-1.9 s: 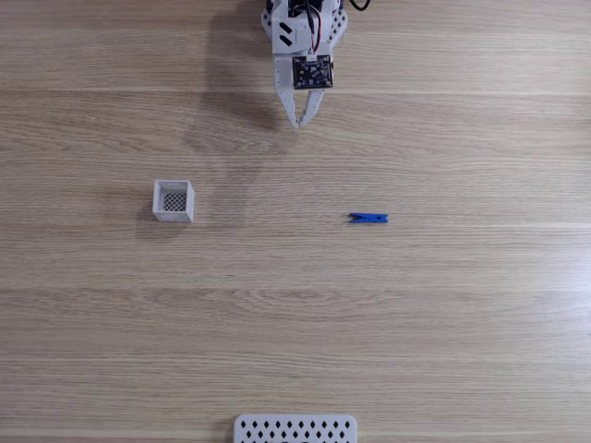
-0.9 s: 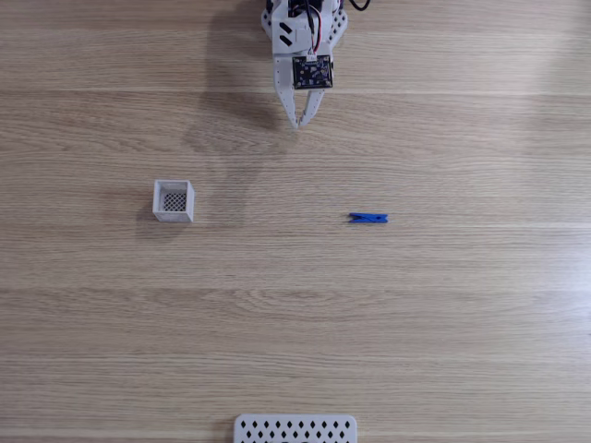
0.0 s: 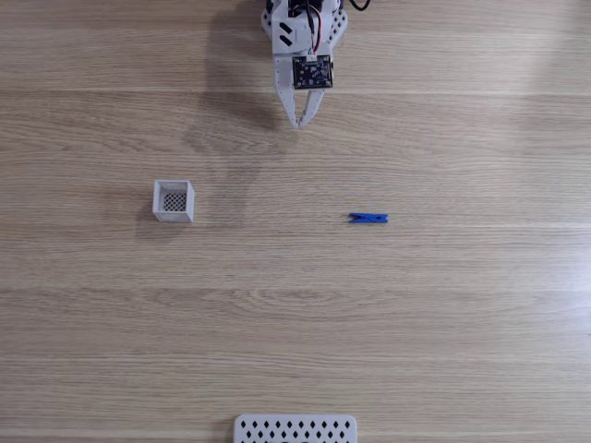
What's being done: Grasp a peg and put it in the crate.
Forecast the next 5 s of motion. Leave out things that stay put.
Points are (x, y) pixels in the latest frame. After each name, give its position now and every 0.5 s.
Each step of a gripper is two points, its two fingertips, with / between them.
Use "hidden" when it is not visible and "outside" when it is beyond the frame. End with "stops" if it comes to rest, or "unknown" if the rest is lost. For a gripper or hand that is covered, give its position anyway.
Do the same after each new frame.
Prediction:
gripper: (298, 127)/(298, 127) (298, 127)/(298, 127) (298, 127)/(298, 127) (298, 127)/(298, 127) (298, 127)/(298, 127) (298, 127)/(298, 127) (297, 123)/(297, 123) (286, 136)/(286, 136) (319, 148)/(319, 148) (381, 197)/(381, 197) (384, 210)/(384, 210)

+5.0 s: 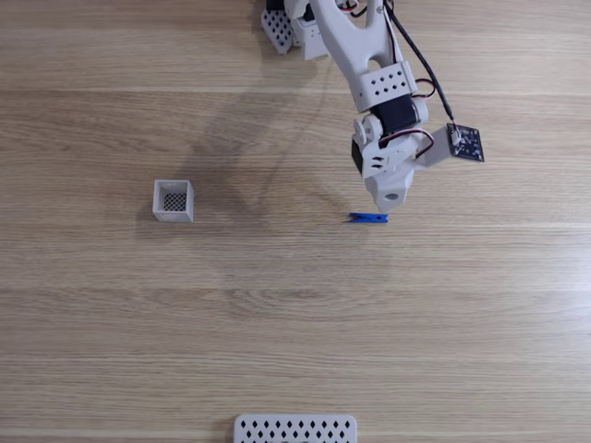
blue clothes peg: (368, 218) (368, 218) (368, 218) (369, 221) (352, 235) (267, 219) (176, 201) (157, 196) (163, 193) (165, 197) (166, 200)
gripper: (384, 210)/(384, 210) (370, 219)/(370, 200) (371, 227)/(371, 212) (371, 226)/(371, 220) (370, 245)/(372, 241) (261, 218)/(267, 218) (162, 200)/(167, 202) (151, 195)/(155, 198) (162, 192)/(167, 196) (162, 193)/(183, 208) (213, 191)/(213, 191)

